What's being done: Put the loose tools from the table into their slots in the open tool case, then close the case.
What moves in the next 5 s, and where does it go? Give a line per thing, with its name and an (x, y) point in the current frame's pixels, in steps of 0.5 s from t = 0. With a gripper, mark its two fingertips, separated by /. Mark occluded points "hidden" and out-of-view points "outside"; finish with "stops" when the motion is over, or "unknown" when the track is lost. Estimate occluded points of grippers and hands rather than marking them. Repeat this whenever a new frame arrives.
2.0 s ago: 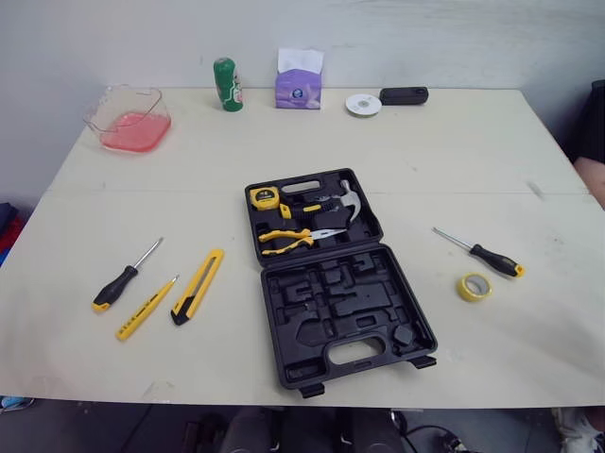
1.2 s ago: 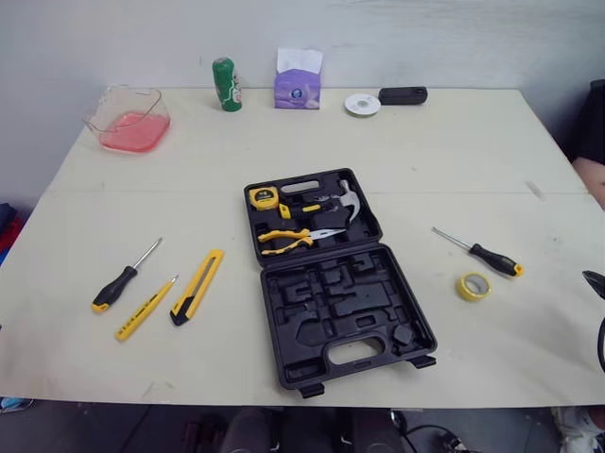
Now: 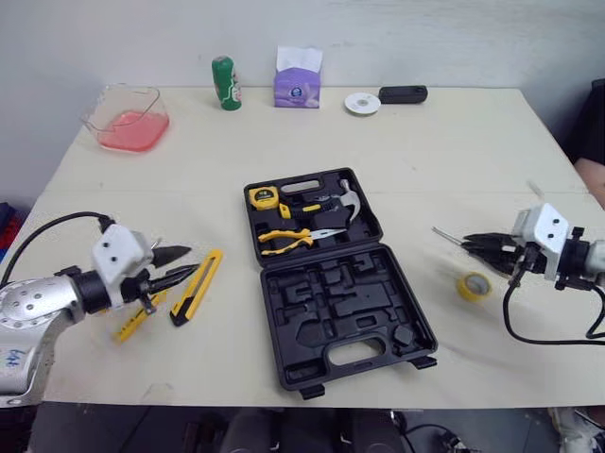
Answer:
black tool case: (334, 282) (334, 282) (334, 282) (334, 281) (340, 284) (337, 293) (336, 294) (334, 294) (332, 293) (328, 293) (324, 293)
black and yellow screwdriver: (123, 279) (123, 279) (127, 277) (129, 275) (136, 270) (138, 269) (138, 269) (135, 271) (130, 273) (125, 276) (119, 278)
black and yellow screwdriver: (484, 256) (484, 256) hidden hidden hidden (497, 262) (497, 262) (496, 260) (493, 257) (488, 255) (482, 253)
yellow voltage tester pen: (145, 310) (145, 310) hidden hidden hidden hidden (160, 301) (156, 302) (152, 304) (147, 307) (142, 310)
left gripper: (191, 249)/(200, 265) (250, 266)/(251, 269) (263, 271)/(263, 275) (265, 265)/(265, 269) (272, 260)/(272, 264) (272, 261)/(272, 265) (257, 261)/(258, 265) (146, 275)/(147, 278) (36, 287)/(41, 291) (25, 279)/(48, 289) (15, 271)/(56, 286)
right gripper: (463, 237)/(460, 245) (423, 238)/(423, 242) (394, 235)/(394, 239) (384, 238)/(384, 242) (392, 254)/(392, 258) (397, 269)/(397, 273) (406, 268)/(405, 273) (495, 266)/(495, 270) (574, 259)/(572, 265) (537, 230)/(521, 251) (500, 201)/(470, 237)

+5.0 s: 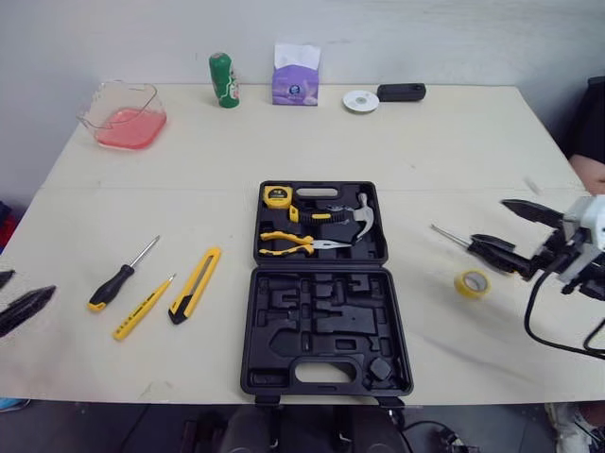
black and yellow screwdriver: (119, 278) (118, 279) (115, 280) (146, 272) (227, 250) (287, 263) (306, 278) stops
left gripper: (15, 271)/(56, 286) (68, 280)/(100, 295) (95, 284)/(114, 293) (136, 275)/(149, 286) (215, 249)/(223, 267) (271, 257)/(273, 275) (292, 271)/(291, 286) (297, 272)/(294, 287) (299, 268)/(297, 288) (317, 260)/(312, 301) (332, 243)/(320, 267)
right gripper: (500, 201)/(470, 237) (421, 205)/(404, 255) (388, 216)/(377, 273) (380, 223)/(371, 281) (391, 225)/(381, 281) (401, 233)/(389, 287) (405, 239)/(392, 292) (407, 239)/(394, 293) (407, 241)/(394, 296) (407, 243)/(395, 296) (410, 248)/(400, 301)

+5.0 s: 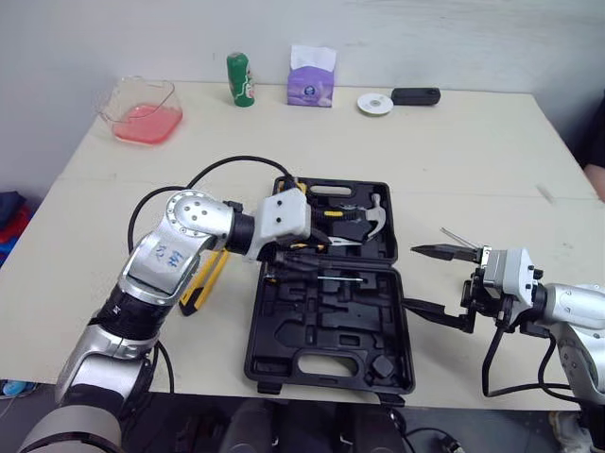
black and yellow screwdriver: (309, 277) (309, 277) (309, 277) (307, 281) (306, 281) (303, 282) (296, 283) stops
black and yellow screwdriver: (493, 258) (493, 258) (493, 258) (487, 261) (486, 261) (484, 259) (476, 255) (473, 254) (476, 255) (476, 254) (475, 250)
yellow voltage tester pen: hidden (153, 301) (153, 301) (154, 305) (152, 306) (150, 309) (143, 314) stops
left gripper: (332, 243)/(320, 267) (315, 272)/(315, 276) (316, 272)/(316, 276) (317, 275)/(317, 279) (315, 275)/(315, 279) (206, 236)/(228, 269) (38, 293)/(89, 307) (26, 348)/(29, 353) (67, 253)/(112, 271) (201, 223)/(225, 268) (292, 247)/(296, 310)
right gripper: (410, 248)/(400, 301) (413, 247)/(402, 298) (414, 249)/(402, 299) (415, 247)/(400, 297) (424, 242)/(407, 290) (532, 231)/(489, 270) (596, 310)/(599, 319) outside (562, 289)/(560, 293) (539, 248)/(511, 280) (515, 240)/(494, 269)

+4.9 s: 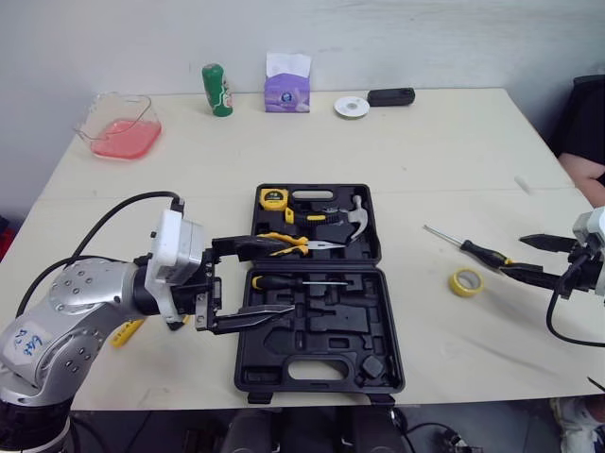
black and yellow screwdriver: (475, 250) (475, 250) (473, 249) (468, 220) (399, 233) (341, 278) (332, 295) stops
left gripper: (292, 245)/(295, 308) (292, 252)/(298, 318) (297, 260)/(302, 331) (295, 254)/(299, 324) (263, 261)/(268, 325) (240, 281)/(245, 341) (233, 288)/(240, 347) (231, 286)/(239, 345) (231, 286)/(240, 343) (232, 284)/(241, 342) (237, 281)/(247, 338)
right gripper: (519, 239)/(498, 269) (497, 244)/(478, 271) (492, 250)/(476, 268) (487, 225)/(473, 240) (422, 232)/(416, 254) (366, 270)/(365, 294) (354, 286)/(353, 306) (351, 286)/(351, 310) (348, 282)/(349, 317) (347, 274)/(346, 313) (333, 284)/(332, 301)

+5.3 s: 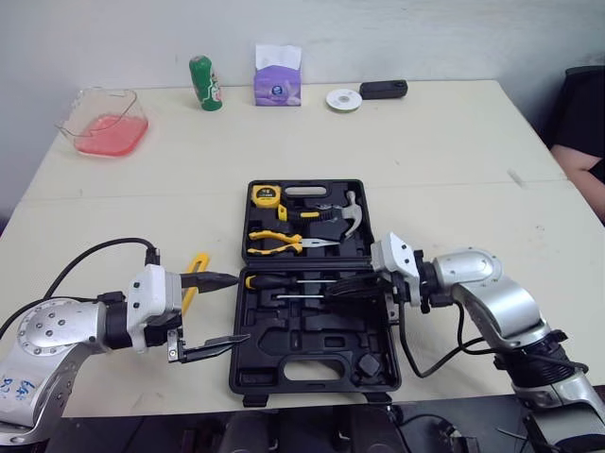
left gripper: (239, 279)/(251, 336) (241, 282)/(251, 338) (239, 284)/(250, 340) (234, 283)/(246, 337) (202, 274)/(220, 323) (81, 285)/(106, 313) (5, 347)/(8, 352) (26, 331)/(27, 335) (61, 305)/(85, 322) (83, 297)/(120, 322) (86, 310)/(119, 334)
right gripper: (325, 290)/(324, 294) (324, 292)/(323, 298) (321, 292)/(320, 298) (316, 293)/(315, 299) (354, 280)/(352, 290) (494, 259)/(489, 279) (583, 309)/(584, 312) (589, 280)/(562, 295) (534, 232)/(499, 266) (457, 217)/(439, 271) (391, 223)/(390, 294)

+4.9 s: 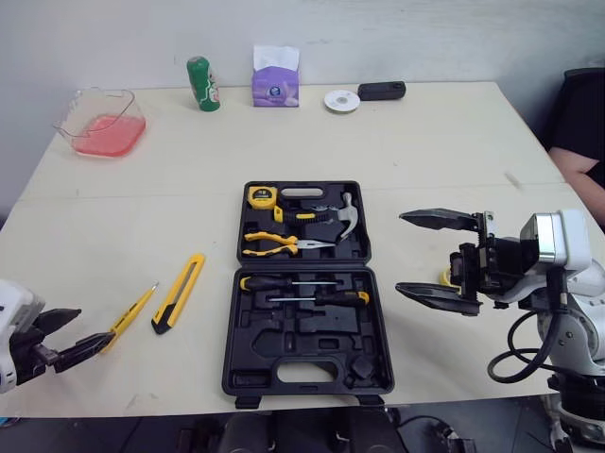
yellow voltage tester pen: (127, 320) (122, 322) (124, 321) (133, 283) (157, 262) (202, 282) (246, 302) (277, 313) (285, 309) (286, 315) (288, 318)
left gripper: (81, 310)/(115, 333) (104, 310)/(134, 335) (121, 311)/(135, 326) (132, 274)/(142, 286) (155, 255)/(164, 267) (198, 276)/(204, 288) (242, 297)/(245, 309) (272, 308)/(273, 321) (282, 304)/(283, 318) (287, 301)/(287, 327) (291, 302)/(291, 331)
right gripper: (399, 216)/(395, 286) (360, 252)/(372, 328) (363, 246)/(369, 321) (367, 240)/(369, 309) (373, 240)/(372, 305) (381, 250)/(379, 314) (389, 259)/(387, 322) (392, 266)/(391, 329) (389, 268)/(389, 331) (385, 268)/(381, 331) (385, 267)/(380, 329)

